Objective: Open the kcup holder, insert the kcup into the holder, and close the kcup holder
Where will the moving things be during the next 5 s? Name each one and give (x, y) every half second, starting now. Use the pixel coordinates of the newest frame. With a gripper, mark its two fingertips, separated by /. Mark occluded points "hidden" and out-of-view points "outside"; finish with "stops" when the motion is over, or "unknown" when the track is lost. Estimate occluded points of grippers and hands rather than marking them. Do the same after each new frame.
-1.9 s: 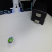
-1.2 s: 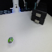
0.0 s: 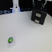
black k-cup drawer with silver handle: (39, 13) (39, 13) (39, 13) (39, 14) (39, 14) (39, 14) (39, 16) (38, 18) (38, 19) (38, 20) (38, 20)
robot gripper: (34, 8)/(41, 9) (36, 10)/(42, 12) (36, 13)/(42, 15) (36, 14)/(42, 16) (36, 15)/(41, 17) (36, 16)/(41, 18) (35, 19)/(40, 21) (34, 22)/(40, 23) (33, 24)/(39, 26) (32, 25)/(39, 29) (29, 25)/(37, 32)

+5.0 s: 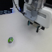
white k-cup with green lid: (11, 41) (11, 41) (11, 41) hidden (11, 41) (11, 41) (11, 41) (11, 41) (13, 36) (18, 27) (25, 18)
robot gripper: (29, 25)/(37, 32) (23, 27)/(30, 36) (15, 30)/(19, 41) (10, 35)/(12, 45) (9, 37)/(9, 48) (9, 38)/(8, 48) (8, 38)/(8, 48) (8, 39)/(8, 46) (11, 33)/(12, 39) (16, 24)/(18, 30) (22, 16)/(26, 20)

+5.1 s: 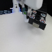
white k-cup with green lid: (26, 17) (32, 14) (37, 11) (39, 11) (38, 12) (38, 14) (38, 15) (39, 14) (38, 15) (40, 14) (39, 14)
robot gripper: (24, 15)/(28, 19) (29, 12)/(34, 15) (34, 10)/(39, 12) (36, 10)/(41, 12) (36, 11)/(41, 13) (36, 13)/(40, 15) (36, 14)/(41, 16) (36, 14)/(41, 15) (36, 14)/(41, 16) (37, 13)/(42, 14) (37, 13)/(42, 14)

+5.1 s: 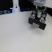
white k-cup with green lid: (39, 14) (39, 13) (39, 13) (39, 14) (38, 15) (38, 17) (38, 17) (38, 17) hidden hidden hidden
robot gripper: (37, 13)/(42, 15) (37, 12)/(42, 14) (37, 13)/(41, 14) (37, 13)/(41, 15) (36, 14)/(41, 15) (36, 16)/(41, 17) (34, 15)/(43, 17) (33, 15)/(42, 17) (32, 20)/(42, 23) (32, 25)/(41, 29) (32, 26)/(41, 28)

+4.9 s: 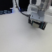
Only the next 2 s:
black k-cup drawer with silver handle: (38, 20) (38, 19) (38, 17) (39, 15) (39, 13)
robot gripper: (32, 26)/(41, 29) (33, 25)/(42, 27) (35, 23)/(43, 25) (37, 20)/(44, 21) (39, 17)/(45, 18)

